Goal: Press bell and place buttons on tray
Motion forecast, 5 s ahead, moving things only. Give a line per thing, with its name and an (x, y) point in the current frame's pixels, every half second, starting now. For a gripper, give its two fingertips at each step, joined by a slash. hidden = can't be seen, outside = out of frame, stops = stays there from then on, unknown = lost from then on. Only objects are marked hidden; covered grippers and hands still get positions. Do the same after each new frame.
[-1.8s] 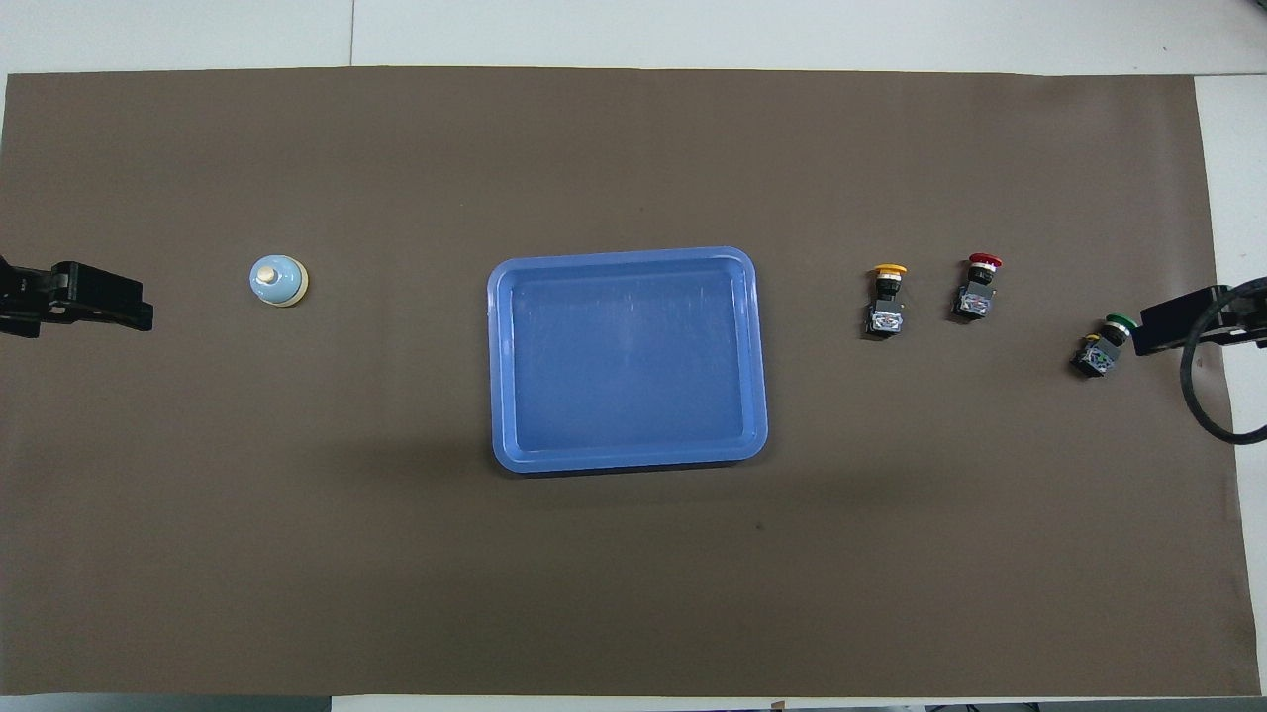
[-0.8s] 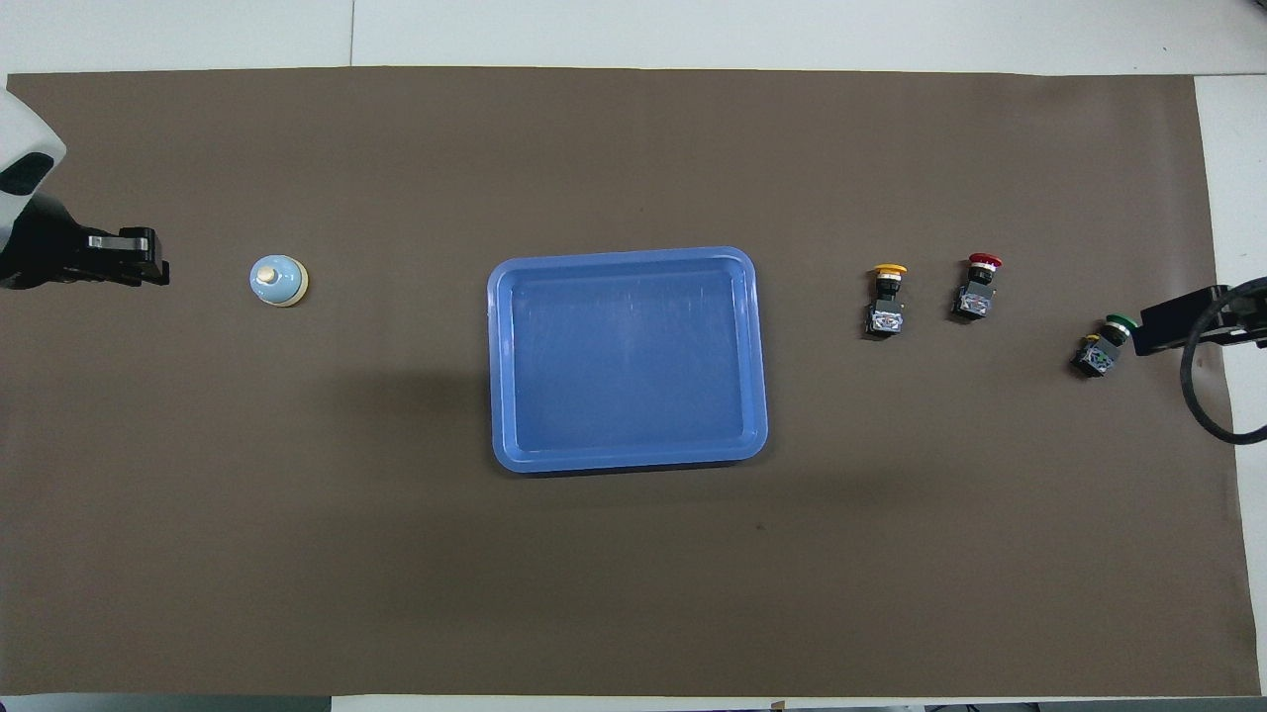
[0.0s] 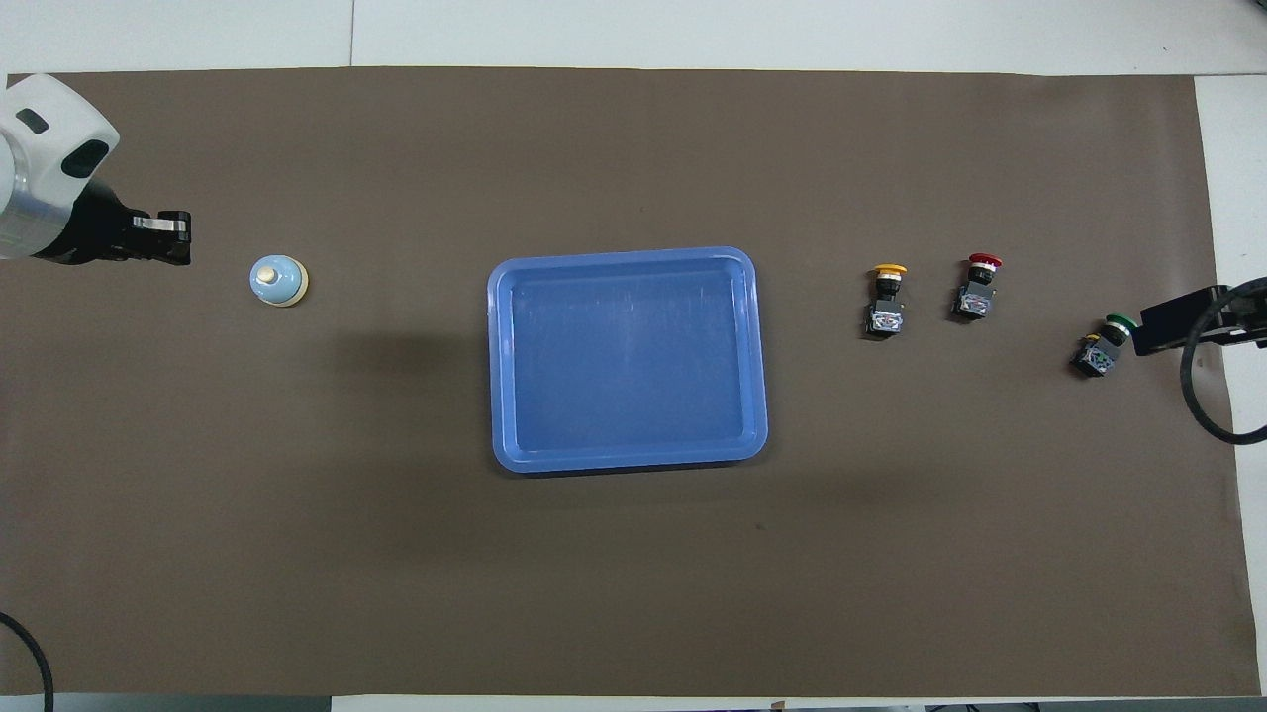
robot's left gripper: (172, 252)/(171, 252) (224, 232)/(223, 232) (251, 264)/(250, 264) (258, 264)/(258, 264) (259, 261)/(258, 261) (179, 251)/(147, 255) (111, 305)/(3, 318) (114, 326)/(6, 339) (132, 344)/(24, 355) stops
robot's right gripper: (1260, 333)/(1146, 340) (1260, 333)/(1146, 340) (1260, 333)/(1146, 340) (1260, 333)/(1146, 340) (1260, 333)/(1146, 340) (1260, 333)/(1146, 340) (1260, 333)/(1146, 340) (1260, 333)/(1146, 341) (1264, 361)/(1150, 368) (1241, 358)/(1128, 365) (1091, 357)/(993, 359)

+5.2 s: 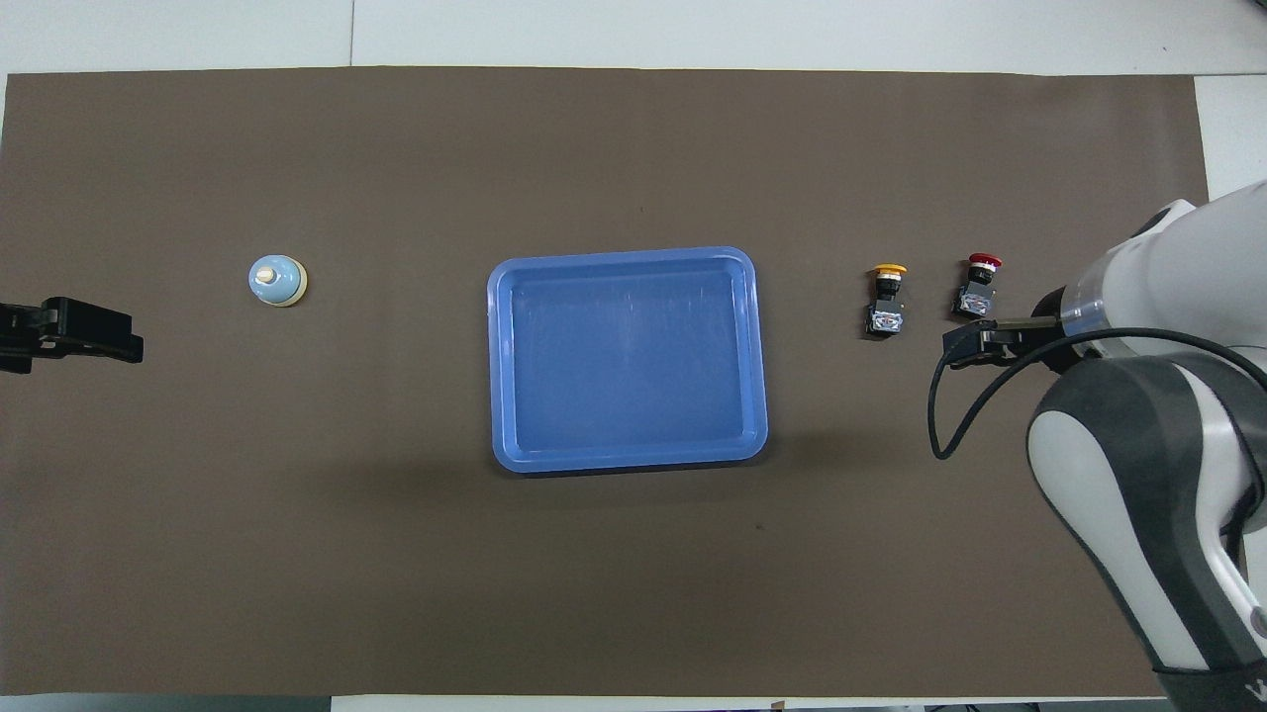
yellow-capped push button: (887, 301) (887, 301) (887, 301) (887, 301) (886, 300) (867, 298) (773, 297) (697, 338) (698, 355) stops
robot's right gripper: (1045, 355)/(954, 355) (973, 309)/(896, 306) (944, 299)/(873, 297) (924, 303)/(856, 302) (904, 310)/(861, 309) (890, 309)/(860, 309) (796, 311)/(762, 310) (709, 355)/(677, 353) (713, 366)/(682, 364) (733, 370)/(668, 361) (855, 325)/(777, 304)

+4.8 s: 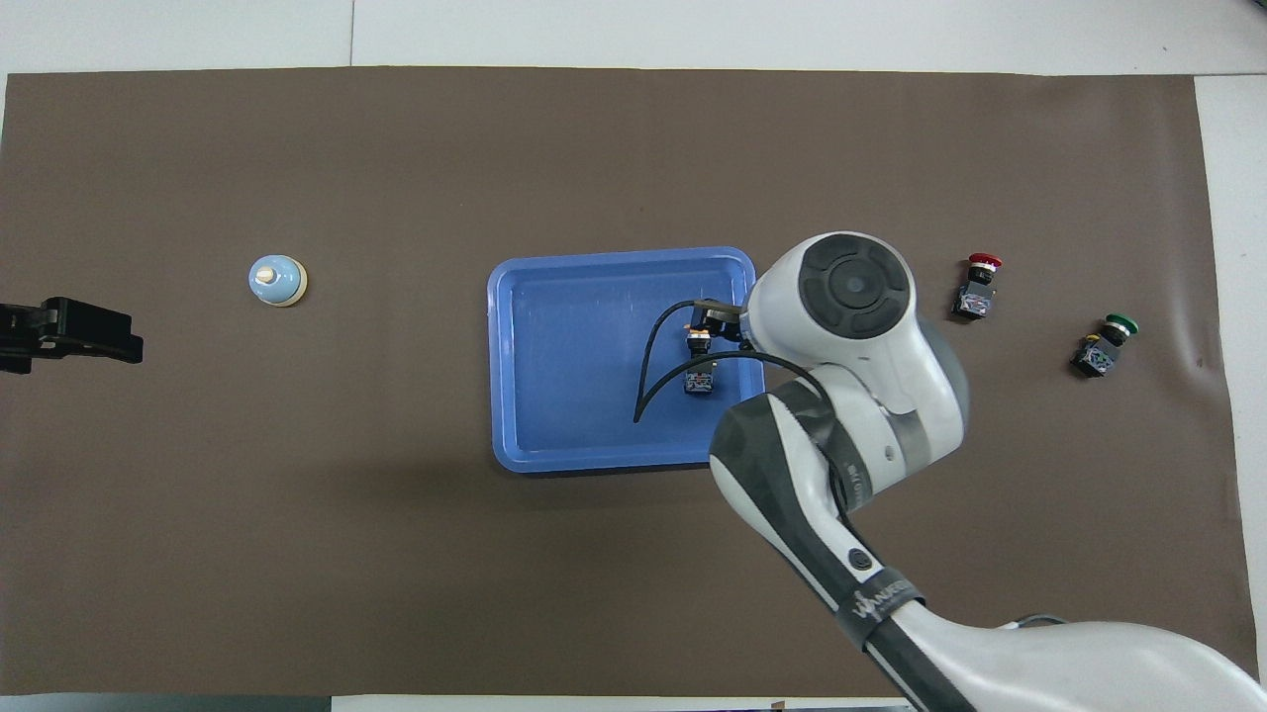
red-capped push button: (978, 287) (978, 287) (978, 287) (978, 287) (978, 287) (970, 282) (904, 254) (841, 241) hidden hidden hidden
robot's right gripper: (795, 343)/(721, 325) (992, 295)/(910, 279) (1070, 305)/(993, 284) (1027, 293)/(959, 275) (1006, 294)/(943, 276) (980, 290)/(951, 281) (942, 270)/(910, 261) (765, 292)/(730, 284) (622, 358)/(590, 351) (641, 359)/(612, 352) (648, 362)/(604, 349)

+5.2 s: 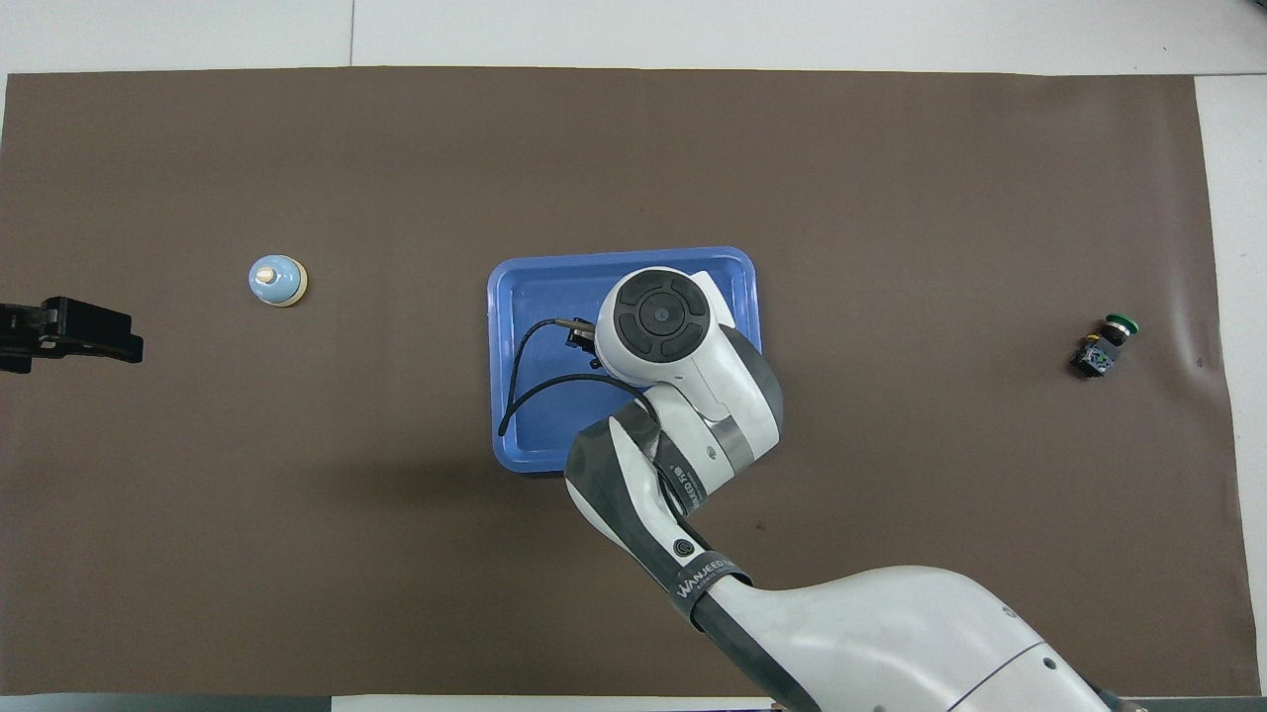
green-capped push button: (1105, 346) (1105, 346) hidden (1105, 346) (1105, 346) (1105, 346) (1102, 344) (1088, 333) (990, 291) (776, 327) hidden
robot's right gripper: (660, 363)/(595, 343) (802, 311)/(725, 282) (1023, 282)/(941, 254) (1144, 311)/(1067, 282) (1168, 341)/(1099, 309) (1135, 359)/(1071, 326) (1111, 355)/(1075, 337) (1096, 345)/(1067, 332) (996, 295)/(962, 284) (787, 324)/(750, 320) (657, 363)/(621, 361)

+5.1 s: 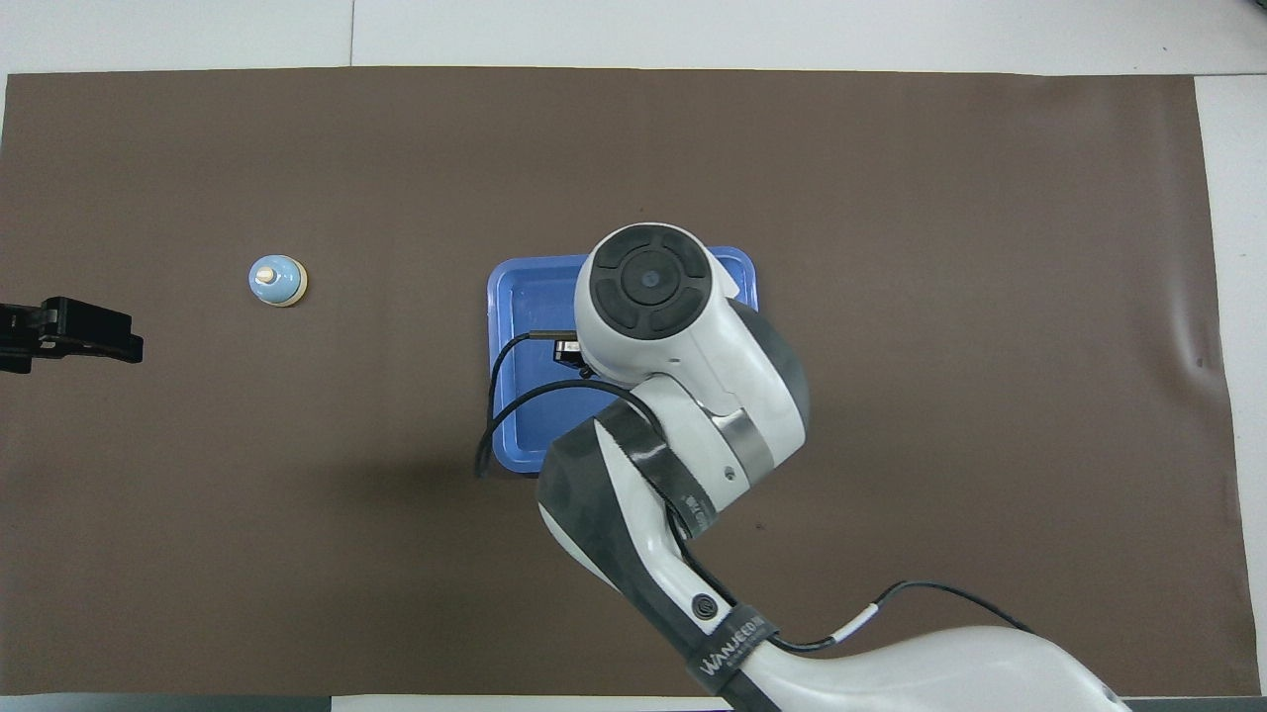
robot's left gripper: (124, 349)/(17, 361) (124, 349)/(17, 361) (124, 349)/(17, 361) (124, 349)/(17, 361) (124, 349)/(17, 361) (129, 344)/(25, 355) (167, 310)/(145, 312) (229, 268)/(228, 268) (244, 257)/(243, 257) stops
robot's right gripper: (639, 364)/(604, 362) (582, 376)/(550, 377) (578, 389)/(547, 392) (604, 397)/(532, 396) (743, 311)/(658, 292) (950, 250)/(854, 242) (1150, 252)/(1044, 257) (1239, 319)/(1124, 320) (1249, 323)/(1136, 320) (1243, 323)/(1131, 321) (1232, 323)/(1123, 320)

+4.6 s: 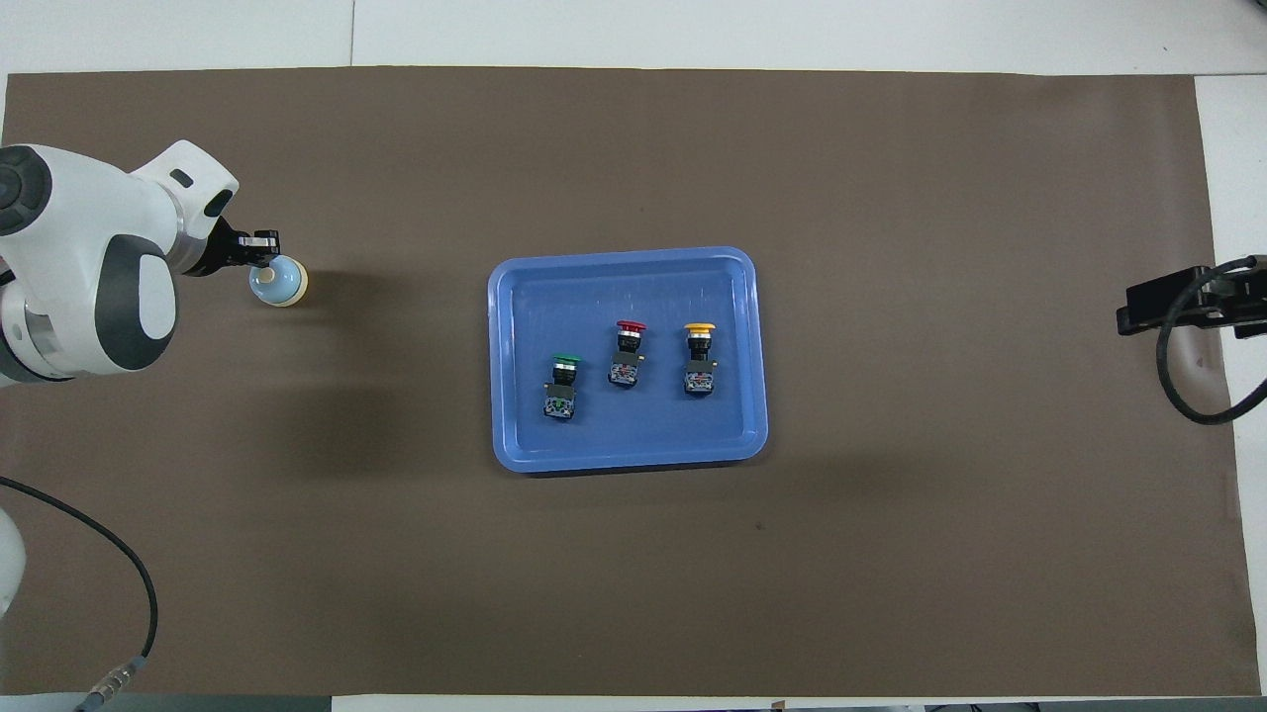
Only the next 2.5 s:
robot's left gripper: (255, 253)/(255, 253) (238, 255)/(238, 255) (123, 229)/(119, 229) (89, 312)/outside (116, 334)/(8, 345) (119, 336)/(11, 347)

